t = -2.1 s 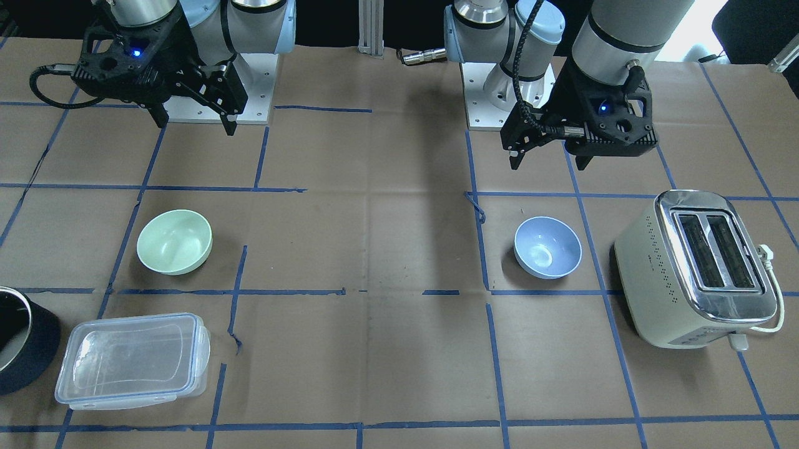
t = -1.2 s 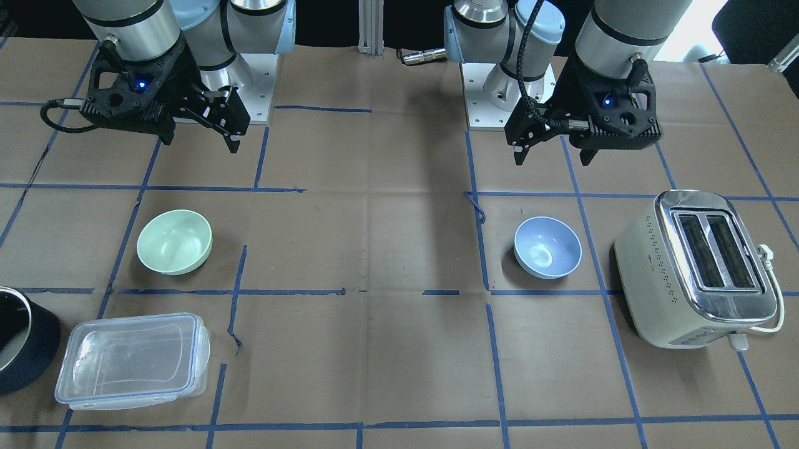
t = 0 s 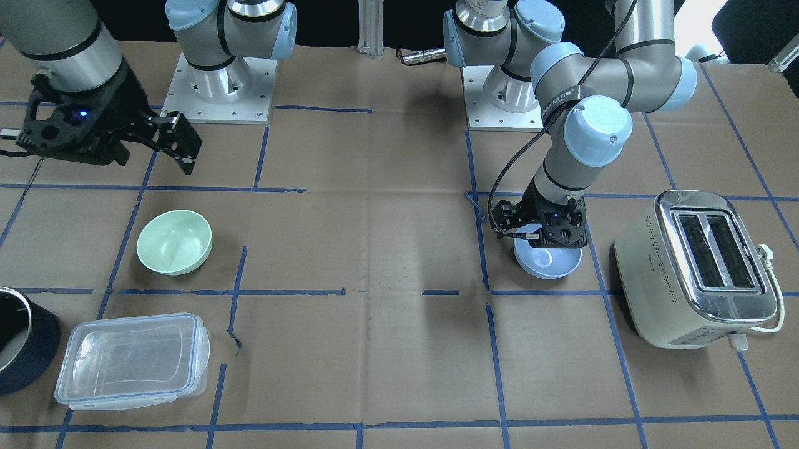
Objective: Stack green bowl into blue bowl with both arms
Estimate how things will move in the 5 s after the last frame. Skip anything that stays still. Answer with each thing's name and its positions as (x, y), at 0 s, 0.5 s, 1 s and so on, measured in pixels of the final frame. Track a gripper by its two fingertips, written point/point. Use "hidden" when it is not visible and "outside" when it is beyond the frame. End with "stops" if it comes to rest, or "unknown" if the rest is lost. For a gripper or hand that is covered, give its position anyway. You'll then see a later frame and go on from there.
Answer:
green bowl: (175, 242) (175, 242) (175, 242) (175, 242) (175, 242) (173, 243) (166, 247) (146, 237) (148, 218) (203, 227) (273, 248)
blue bowl: (547, 247) (543, 249) (540, 250) (536, 252) (459, 272) (388, 290) (375, 290) stops
robot's left gripper: (545, 235)/(501, 235) (533, 248)/(495, 248) (513, 251)/(506, 251) (500, 254)/(498, 254) (422, 273)/(419, 273) (353, 282)/(351, 281) (348, 279)/(336, 275) (397, 247)/(352, 234) (499, 182)/(442, 170) (542, 161)/(482, 152) (545, 158)/(485, 152)
robot's right gripper: (189, 169)/(129, 160) (103, 176)/(44, 171) (125, 204)/(72, 199) (144, 236)/(96, 231) (167, 238)/(123, 234) (162, 242)/(135, 239) (142, 243)/(140, 242) (110, 232)/(108, 232) (123, 208)/(121, 208) (214, 211)/(211, 211) (311, 238)/(309, 238)

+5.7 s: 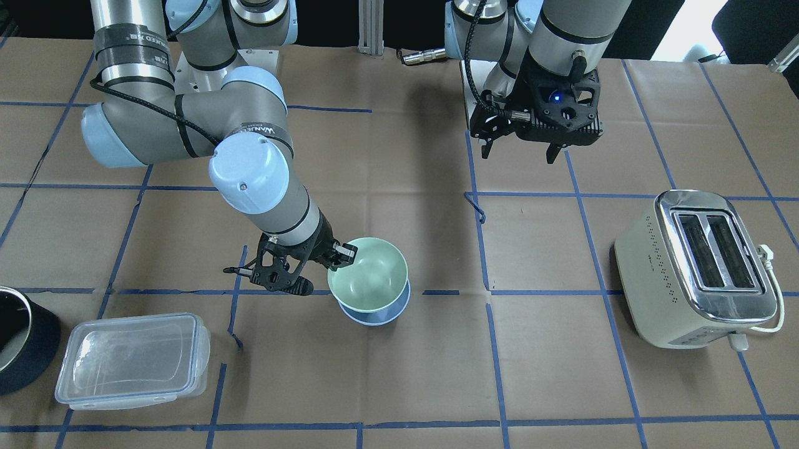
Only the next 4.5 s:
robot's right gripper: (335, 264)/(333, 263) (338, 274)/(336, 274) (341, 277)/(335, 276) (349, 273)/(304, 263) (295, 217)/(243, 207) (243, 153)/(185, 142) (238, 136)/(177, 130) (234, 138)/(172, 131) stops

